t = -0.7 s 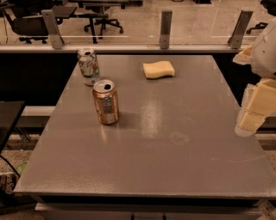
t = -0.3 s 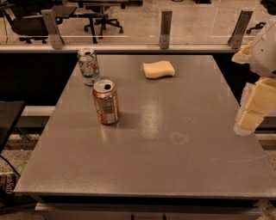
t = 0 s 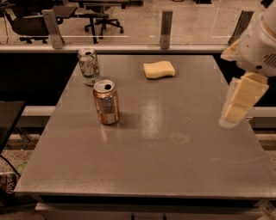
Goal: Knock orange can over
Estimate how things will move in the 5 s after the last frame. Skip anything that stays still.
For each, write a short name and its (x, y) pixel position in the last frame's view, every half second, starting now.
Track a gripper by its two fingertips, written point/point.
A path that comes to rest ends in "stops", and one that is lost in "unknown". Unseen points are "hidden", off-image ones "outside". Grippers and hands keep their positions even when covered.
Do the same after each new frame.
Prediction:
orange can: (106, 102) (106, 102) (106, 102) (106, 102) (106, 102) (106, 102) (106, 102) (105, 103) (109, 100) (118, 94) (133, 89)
robot gripper: (227, 123)/(225, 108) (197, 113)/(197, 99) (172, 105)/(172, 93) (149, 102)/(150, 90) (130, 108)/(131, 96) (116, 115)/(117, 101) (109, 118)/(111, 104) (102, 117)/(104, 101) (104, 108)/(105, 91) (112, 102)/(113, 85) (128, 97)/(128, 81)

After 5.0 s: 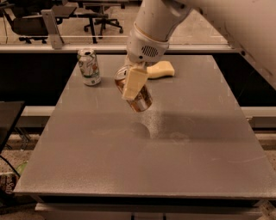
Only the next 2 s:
orange can: (133, 89) (145, 91) (151, 95) (153, 100) (153, 104)
robot gripper: (128, 97)/(128, 81) (140, 101)/(140, 84) (148, 105)/(147, 88) (152, 110)/(150, 93) (154, 114)/(152, 96)

